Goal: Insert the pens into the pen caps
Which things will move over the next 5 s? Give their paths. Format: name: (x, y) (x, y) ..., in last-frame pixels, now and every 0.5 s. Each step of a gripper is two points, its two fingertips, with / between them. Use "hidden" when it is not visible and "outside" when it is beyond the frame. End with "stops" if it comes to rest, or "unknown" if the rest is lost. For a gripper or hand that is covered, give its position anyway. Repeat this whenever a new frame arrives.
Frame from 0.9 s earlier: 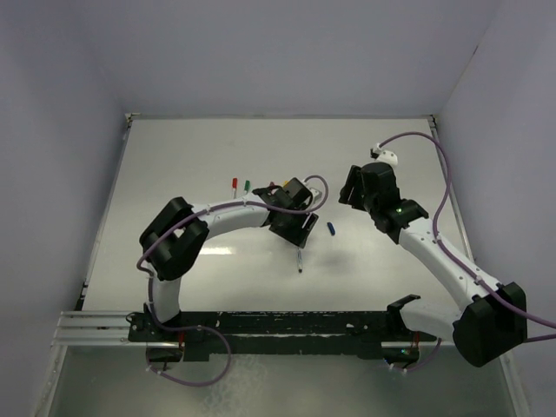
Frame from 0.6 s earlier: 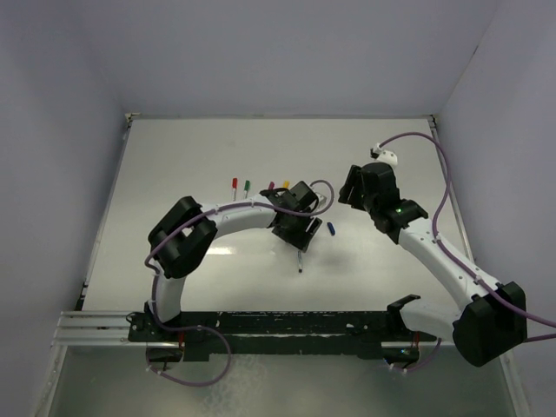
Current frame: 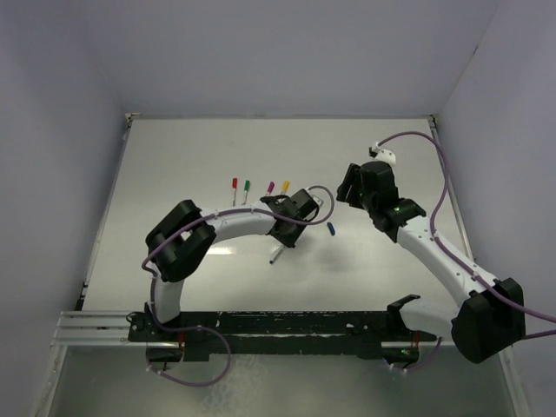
white pen: (284, 245) (281, 242) (281, 242) (281, 240) (282, 231) (283, 227) (284, 226) (284, 226) (285, 222) (294, 213) (302, 204)
blue pen cap: (331, 228) (331, 228) (331, 228) (331, 228) (331, 228) (331, 228) (331, 228) (333, 228) (331, 223) (329, 200) (327, 178)
robot's left gripper: (286, 243)/(289, 245) (281, 243)/(287, 247) (279, 249)/(279, 249) (275, 248)/(275, 248) (280, 233)/(280, 233) (284, 231)/(284, 231) (284, 231)/(284, 231) (284, 231)/(284, 231) (284, 228)/(284, 228) (299, 209)/(299, 209) (308, 202)/(308, 202)
robot's right gripper: (340, 188)/(357, 193) (338, 193)/(355, 197) (336, 200)/(352, 204) (335, 219)/(345, 221) (328, 216)/(338, 216) (326, 222)/(336, 222) (327, 226)/(336, 225) (332, 225)/(332, 225) (330, 216)/(330, 216) (329, 161)/(329, 161) (327, 160)/(327, 160)

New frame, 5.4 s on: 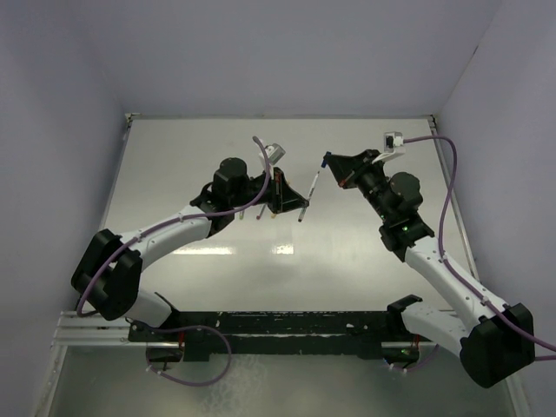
white pen: (309, 196) (309, 196) (309, 196) (309, 196) (308, 196) (307, 197) (306, 198) (305, 197) (292, 198) (296, 205) (299, 206)
blue pen cap: (326, 160) (325, 161) (323, 163) (322, 165) (318, 171) (314, 173) (310, 175) (308, 176) (296, 179) (302, 188) (306, 190)
robot's left gripper: (308, 203)/(308, 203) (309, 202)/(309, 202) (308, 203)/(308, 203) (308, 203)/(308, 203) (308, 202)/(308, 202) (310, 201)/(310, 201) (311, 199)/(311, 199) (306, 200)/(306, 200) (289, 210)/(289, 210) (296, 206)/(296, 206) (294, 206)/(295, 206)
robot's right gripper: (327, 155)/(327, 155) (327, 154)/(327, 154) (324, 156)/(324, 156) (324, 159)/(324, 159) (321, 164)/(321, 164) (315, 173)/(315, 173) (313, 173)/(313, 173) (307, 175)/(307, 175) (320, 150)/(328, 149) (333, 155)/(343, 154) (334, 160)/(344, 160)

